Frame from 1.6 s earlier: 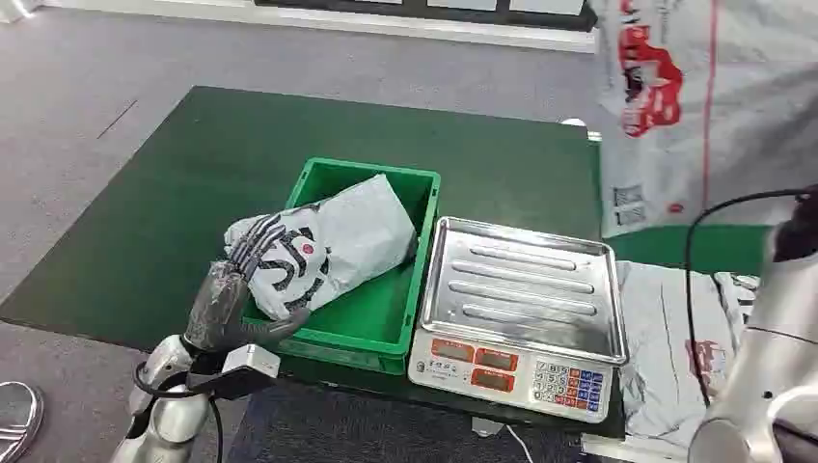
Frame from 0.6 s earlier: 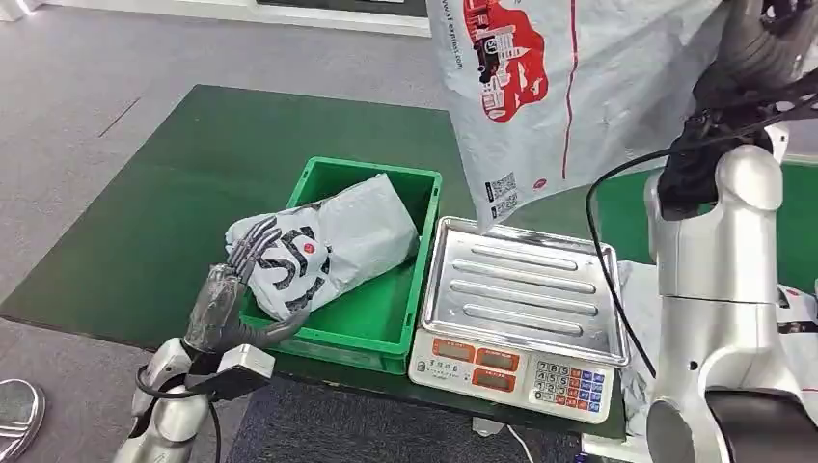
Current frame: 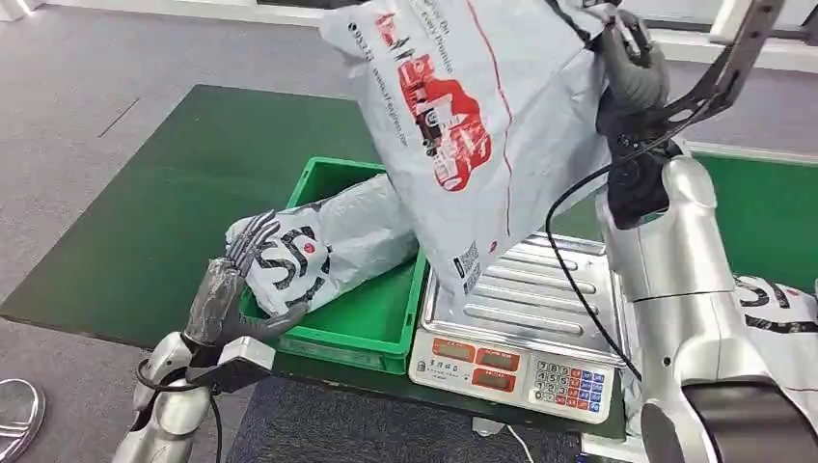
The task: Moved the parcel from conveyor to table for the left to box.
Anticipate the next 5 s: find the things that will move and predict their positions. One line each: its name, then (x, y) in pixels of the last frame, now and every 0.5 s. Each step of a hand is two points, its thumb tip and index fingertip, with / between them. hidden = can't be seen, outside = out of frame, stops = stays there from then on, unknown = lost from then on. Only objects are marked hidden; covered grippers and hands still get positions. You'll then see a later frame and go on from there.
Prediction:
white courier mailer parcel: (481, 123) (486, 168) (492, 213) (500, 253) (521, 279) (532, 286) (541, 288) (557, 304) stops
left robot hand: (305, 306)/(279, 225) (301, 310)/(276, 230) (297, 315)/(273, 234) (295, 318)/(271, 237) (292, 324)/(269, 242) (291, 325)/(268, 244) (290, 326)/(268, 244) (291, 326)/(268, 244) (298, 325)/(275, 243) (308, 341)/(294, 252) (327, 358)/(326, 262)
right robot hand: (606, 26)/(591, 6) (576, 70)/(567, 53) (547, 114)/(544, 99) (538, 157)/(535, 142) (555, 185)/(551, 172) (567, 192)/(571, 173) (578, 194)/(592, 166) (619, 179)/(684, 116) (613, 189)/(670, 119) (689, 197)/(765, 137) (795, 257)/(816, 269)

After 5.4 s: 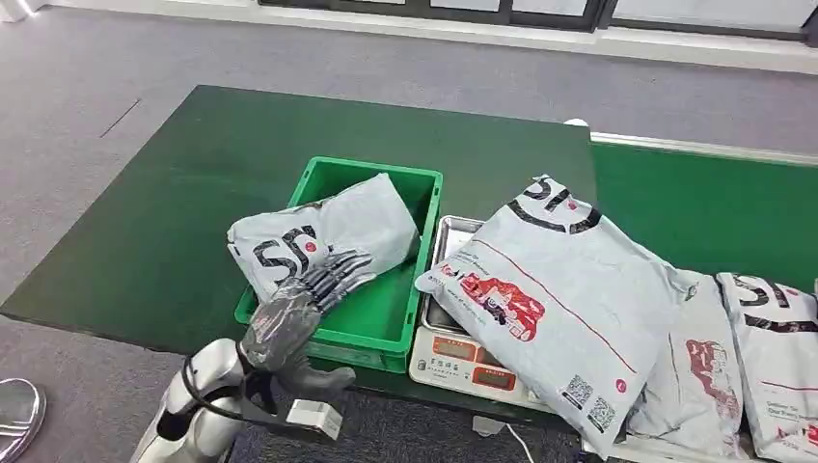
left robot hand: (353, 375)/(374, 275) (397, 379)/(428, 284) (469, 380)/(500, 285) (504, 371)/(563, 303) (536, 377)/(618, 332) (550, 378)/(640, 345) (548, 356)/(631, 326) (543, 325)/(614, 296) (538, 310)/(603, 282) (536, 317)/(602, 293) (533, 325)/(601, 305)

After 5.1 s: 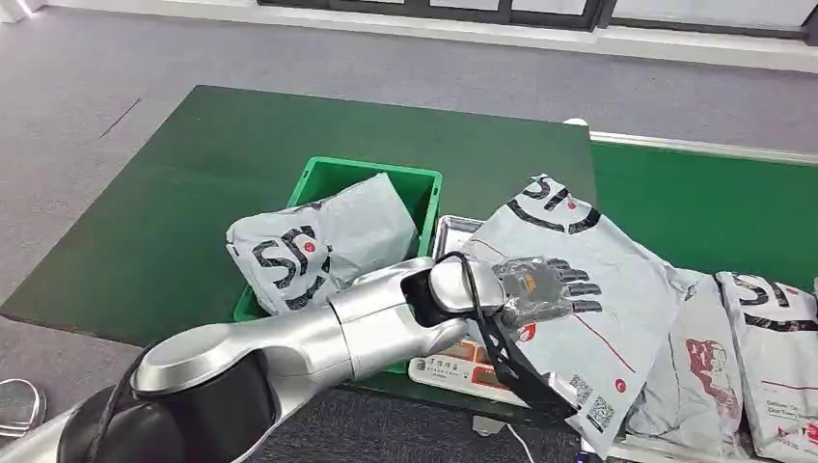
left robot hand: (533, 326)/(601, 307) (534, 344)/(605, 322) (536, 362)/(608, 337) (537, 380)/(612, 352) (541, 387)/(618, 361) (537, 384)/(612, 355) (527, 373)/(606, 341) (525, 366)/(597, 332) (528, 357)/(585, 324) (532, 350)/(566, 322) (533, 348)/(564, 322)
right robot hand: outside outside outside outside (798, 223)/(816, 237) (790, 122)/(816, 123) (778, 15)/(816, 13) outside outside outside outside

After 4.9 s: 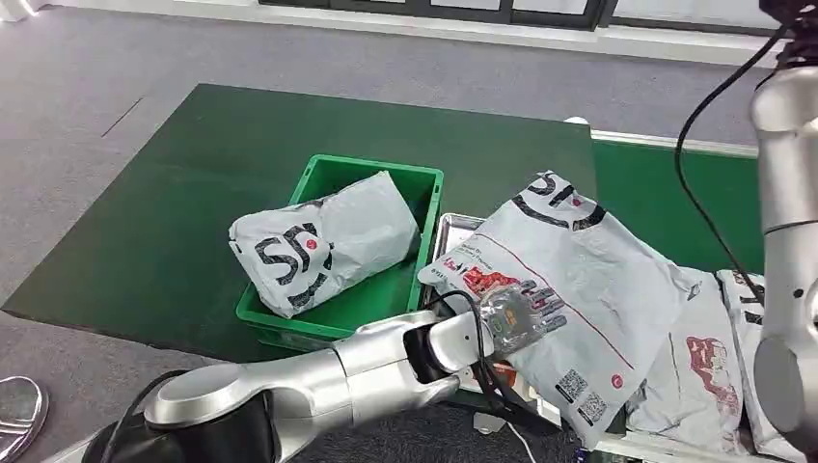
white courier mailer parcel: (560, 301) (555, 296) (551, 292) (550, 288) (551, 283) (552, 276) (554, 274) (556, 272) stops
left robot hand: (533, 348)/(565, 321) (535, 348)/(559, 328) (536, 348)/(552, 335) (542, 342)/(559, 330) (550, 334)/(569, 322) (554, 322)/(573, 308) (557, 314)/(577, 299) (561, 307)/(580, 291) (566, 302)/(584, 285) (562, 299)/(580, 282) (560, 298)/(578, 281)
right robot hand: outside outside outside outside outside (713, 72)/(816, 92) (722, 128)/(816, 162) (734, 198)/(816, 249) (741, 242)/(816, 297) (749, 227)/(816, 286) (751, 233)/(816, 291)

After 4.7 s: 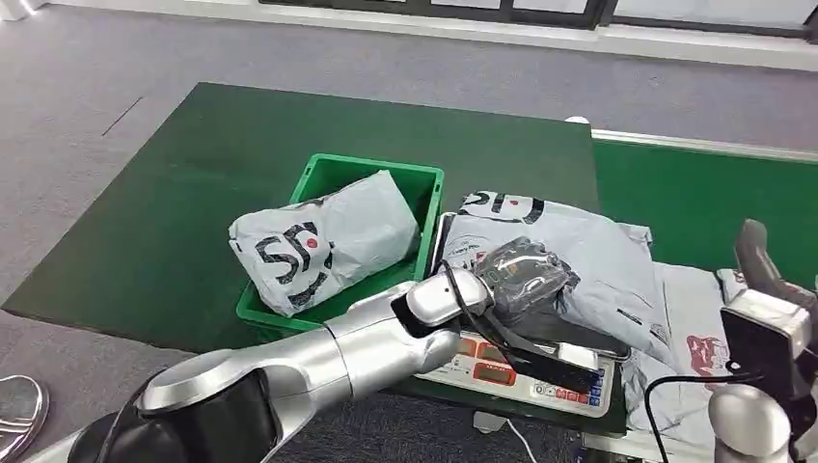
right robot hand: (751, 221)/(816, 281) (751, 240)/(816, 298) (758, 238)/(816, 295) (763, 226)/(816, 285) (765, 218)/(816, 280) (769, 218)/(816, 281) (770, 229)/(816, 289) (768, 244)/(816, 301) (772, 238)/(816, 296) (776, 231)/(816, 291) (780, 225)/(816, 287)

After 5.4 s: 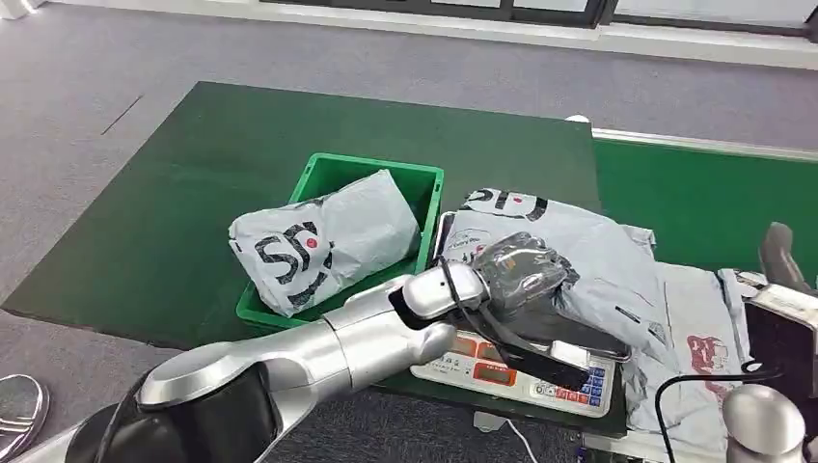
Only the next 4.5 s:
white courier mailer parcel: (557, 263) (561, 257) (562, 249) (560, 239) (558, 229) (560, 228) (563, 233) (568, 239) (582, 249) (592, 256)
left robot hand: (559, 292)/(578, 276) (562, 280)/(580, 265) (561, 267)/(579, 253) (564, 243)/(583, 226) (566, 218)/(586, 198) (566, 212)/(586, 191) (563, 219)/(582, 197) (563, 225)/(581, 203) (571, 235)/(590, 214) (575, 245)/(594, 225)
right robot hand: (778, 225)/(816, 287) (775, 219)/(816, 281) (775, 205)/(816, 266) (771, 215)/(816, 275) (768, 225)/(816, 284) (772, 226)/(816, 285) (781, 220)/(816, 280) (787, 218)/(816, 278) (778, 228)/(816, 286) (773, 235)/(816, 292)

